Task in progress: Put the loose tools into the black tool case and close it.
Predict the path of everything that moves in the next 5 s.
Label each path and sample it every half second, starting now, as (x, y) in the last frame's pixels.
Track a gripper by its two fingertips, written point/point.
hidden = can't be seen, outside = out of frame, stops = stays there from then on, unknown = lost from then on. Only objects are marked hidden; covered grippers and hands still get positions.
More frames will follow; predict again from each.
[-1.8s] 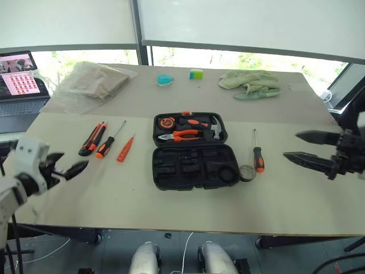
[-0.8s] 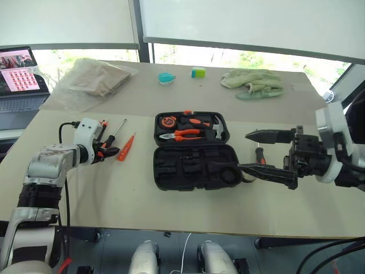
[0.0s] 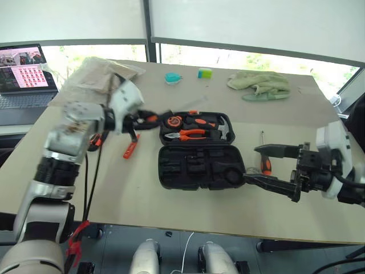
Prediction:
black and orange screwdriver: (169, 114) (187, 146) (190, 150) stops
black and orange screwdriver: (262, 154) (262, 154) (262, 154) (262, 154) (262, 154) (262, 154) (262, 154) (262, 154) (263, 154) (237, 147) (217, 148)
left gripper: (158, 115)/(160, 122) (179, 143)/(179, 149) (190, 146)/(189, 152) (192, 148)/(191, 153) (193, 150)/(192, 153) (193, 131)/(191, 142) (194, 121)/(191, 150) (194, 126)/(192, 152) (196, 126)/(193, 152) (176, 139)/(174, 165) (164, 145)/(163, 171)
right gripper: (254, 150)/(242, 176) (259, 153)/(244, 178) (256, 153)/(241, 178) (255, 154)/(240, 177) (256, 155)/(240, 177) (293, 169)/(272, 182) (346, 197)/(317, 202) (283, 152)/(265, 158) (268, 156)/(257, 159) (242, 149)/(237, 156) (224, 147)/(223, 156)

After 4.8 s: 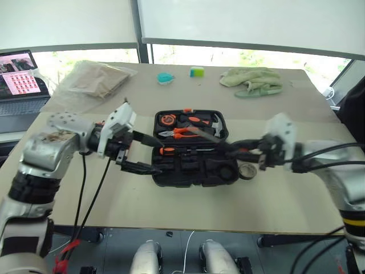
black and orange screwdriver: (221, 143) (210, 155) (210, 154) (210, 156) stops
orange voltage tester pen: hidden (129, 147) (129, 147) (129, 147) (129, 147) (129, 147) (129, 147) (129, 147) (129, 147) (131, 146) (129, 139)
left gripper: (164, 146)/(163, 172) (164, 142)/(164, 170) (166, 141)/(166, 168) (168, 140)/(168, 167) (167, 138)/(168, 164) (167, 139)/(168, 166) (133, 151)/(141, 172) (77, 171)/(97, 183) (119, 143)/(136, 148) (128, 140)/(137, 146) (126, 137)/(133, 139)
right gripper: (227, 145)/(225, 154) (219, 150)/(218, 159) (216, 147)/(215, 159) (210, 143)/(207, 160) (205, 151)/(204, 155) (202, 152)/(201, 155) (213, 145)/(212, 157) (234, 134)/(230, 160) (224, 136)/(217, 166) (220, 135)/(209, 164) (235, 145)/(222, 172)

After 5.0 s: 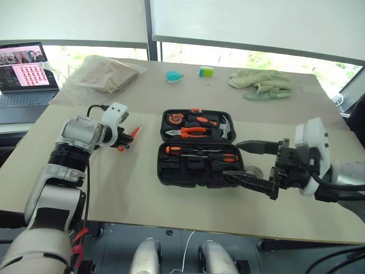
orange voltage tester pen: (129, 139) (178, 146) (181, 161) stops
left gripper: (126, 137)/(133, 139) (171, 142)/(171, 149) (178, 158)/(177, 163) (184, 153)/(182, 166) (186, 154)/(184, 161) (188, 155)/(186, 158) (187, 159)/(185, 162) (176, 156)/(175, 160) (141, 145)/(142, 149) (58, 164)/(75, 168) (65, 153)/(84, 157)
right gripper: (235, 145)/(222, 172) (242, 161)/(230, 187) (243, 159)/(228, 184) (242, 156)/(226, 181) (245, 157)/(229, 181) (247, 158)/(231, 180) (248, 157)/(231, 179) (245, 153)/(228, 175) (234, 147)/(221, 170) (220, 142)/(213, 168) (219, 147)/(211, 174)

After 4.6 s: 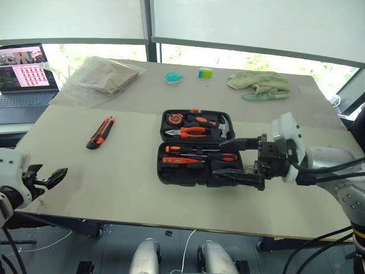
orange and black utility knife: (100, 134) (102, 133) (103, 132) (163, 138) (188, 168) (190, 174) stops
left gripper: (43, 165)/(68, 168) (71, 150)/(88, 154) (99, 135)/(109, 139) (152, 136)/(154, 147) (174, 164)/(173, 174) (177, 169)/(176, 177) (178, 168)/(176, 174) (179, 168)/(177, 171) (190, 167)/(189, 171) (203, 165)/(201, 169) (203, 170)/(201, 173)
right gripper: (219, 145)/(212, 172) (220, 147)/(211, 175) (220, 150)/(210, 178) (232, 153)/(219, 179) (239, 158)/(224, 182) (240, 158)/(225, 181) (240, 157)/(225, 180) (240, 157)/(225, 179) (242, 157)/(225, 179) stops

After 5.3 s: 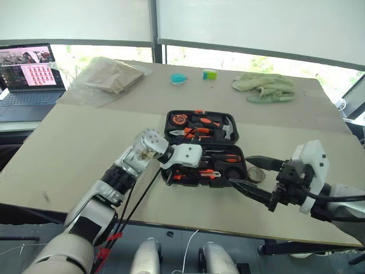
roll of black tape: (253, 174) (253, 174) (253, 174) (253, 174) (256, 175) (250, 160) (236, 173) stops
left gripper: (201, 174)/(199, 178) (210, 162)/(208, 168) (177, 134)/(173, 160) (188, 139)/(185, 168) (188, 136)/(185, 166) (189, 140)/(187, 169) (189, 139)/(186, 168) (188, 139)/(185, 168) (188, 138)/(186, 167) (188, 138)/(185, 167) (186, 136)/(184, 166)
right gripper: (245, 159)/(229, 180) (256, 164)/(238, 183) (336, 200)/(314, 216) (267, 171)/(257, 192) (253, 174)/(249, 180) (242, 162)/(238, 166) (230, 174)/(226, 179) (232, 163)/(224, 183) (235, 169)/(228, 183) (238, 176)/(233, 181) (242, 168)/(235, 181)

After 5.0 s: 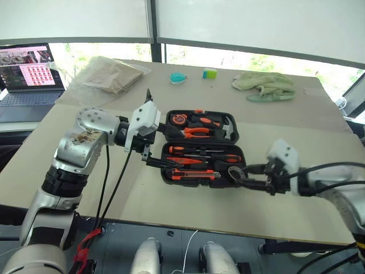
black and orange screwdriver: (190, 151) (190, 151) (190, 151) (190, 151) (189, 153) (187, 165) (186, 168) (186, 166) (186, 163) (190, 156) (193, 155)
black and orange screwdriver: (213, 156) (213, 156) (213, 156) (213, 156) (215, 161) (214, 175) (213, 178) (212, 176) (213, 173) (216, 167) (219, 165)
orange voltage tester pen: (182, 161) (182, 161) (182, 161) (182, 161) (182, 163) (178, 177) (176, 180) (177, 178) (177, 175) (180, 167) (185, 164)
orange and black utility knife: (192, 174) (192, 174) (192, 174) (192, 174) (190, 177) (187, 193) (185, 196) (184, 194) (184, 190) (187, 183) (192, 179)
roll of black tape: (237, 174) (236, 175) (236, 175) (236, 175) (234, 180) (233, 196) (231, 199) (230, 198) (230, 195) (232, 188) (237, 184)
black tool case: (203, 149) (203, 149) (203, 149) (203, 149) (202, 152) (199, 166) (197, 169) (197, 165) (198, 160) (202, 148) (210, 146)
left gripper: (186, 136)/(184, 166) (186, 138)/(185, 167) (186, 139)/(184, 168) (156, 148)/(158, 154) (158, 158)/(158, 162) (154, 172)/(153, 176) (143, 157)/(147, 163) (157, 142)/(159, 146) (161, 136)/(162, 140) (165, 126)/(165, 130) (168, 128)/(168, 132)
right gripper: (242, 168)/(235, 181) (225, 170)/(222, 174) (228, 170)/(226, 173) (259, 156)/(257, 158) (249, 167)/(248, 171) (247, 190)/(247, 195) (258, 170)/(253, 175) (252, 147)/(244, 153) (246, 144)/(242, 149) (244, 138)/(244, 142) (250, 139)/(249, 143)

